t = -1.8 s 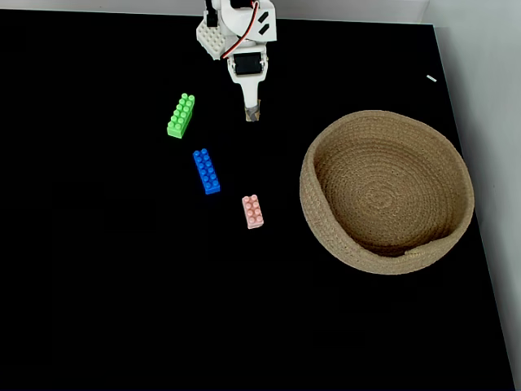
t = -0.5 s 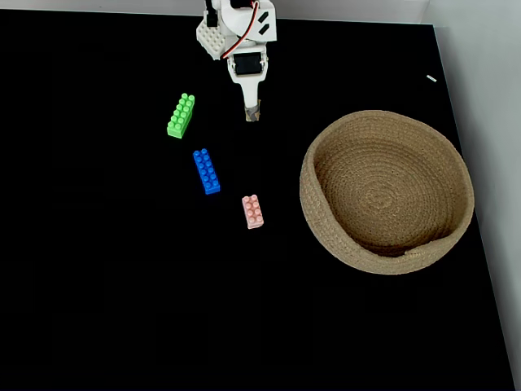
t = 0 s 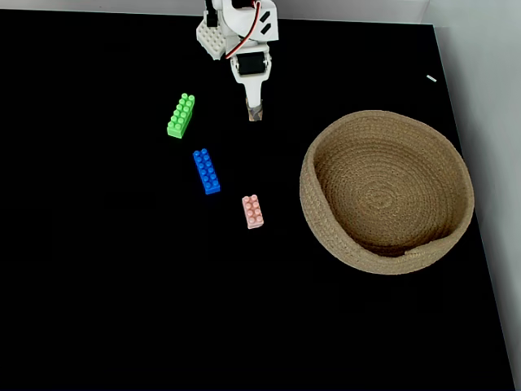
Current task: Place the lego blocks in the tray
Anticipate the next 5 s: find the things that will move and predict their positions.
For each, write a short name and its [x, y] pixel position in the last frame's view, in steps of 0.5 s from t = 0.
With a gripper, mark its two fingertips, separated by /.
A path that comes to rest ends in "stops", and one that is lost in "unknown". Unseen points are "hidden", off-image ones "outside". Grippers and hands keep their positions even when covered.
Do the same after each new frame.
blue lego block: [207, 171] [207, 171] [207, 171] [207, 171] [206, 173] [262, 159] [318, 146] [374, 133] [383, 189] [391, 235] [391, 235]
white robot gripper: [256, 120]/[256, 116] [248, 129]/[253, 121] [222, 144]/[244, 126] [188, 172]/[225, 152] [187, 179]/[212, 163] [246, 166]/[264, 151] [306, 153]/[316, 139] [365, 139]/[369, 127] [274, 160]/[303, 150] [192, 178]/[246, 173] [209, 202]/[265, 191]

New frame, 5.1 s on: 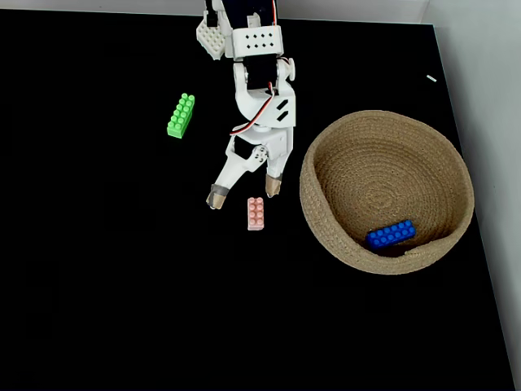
pink lego block: [256, 213] [256, 213] [256, 213] [259, 211] [278, 192] [352, 151] [388, 206] [392, 216] stops
white robot gripper: [213, 208]/[270, 195] [222, 211]/[274, 202] [231, 219]/[271, 212] [253, 220]/[271, 215] [275, 201]/[291, 195] [356, 156]/[365, 147] [338, 165]/[360, 147] [241, 166]/[257, 145] [195, 143]/[191, 124] [192, 129]/[173, 109] [197, 125]/[173, 103]

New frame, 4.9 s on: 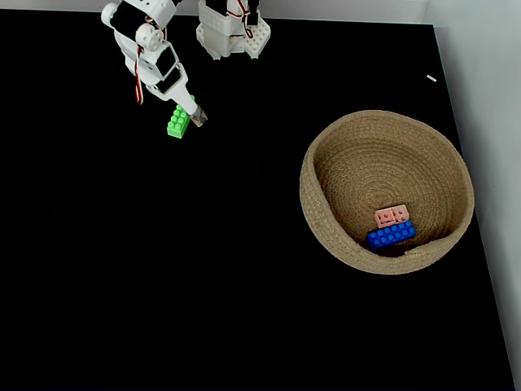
green lego block: [181, 116] [176, 113] [170, 107] [244, 131] [317, 155] [379, 182] [380, 188] stops
white robot gripper: [202, 125]/[173, 101] [182, 126]/[172, 108] [173, 121]/[168, 103] [250, 130]/[245, 117] [327, 139]/[322, 131] [378, 147]/[374, 145] [299, 139]/[301, 136] [256, 133]/[258, 130] [259, 128]/[259, 125] [265, 124]/[265, 121] [253, 125]/[254, 122]

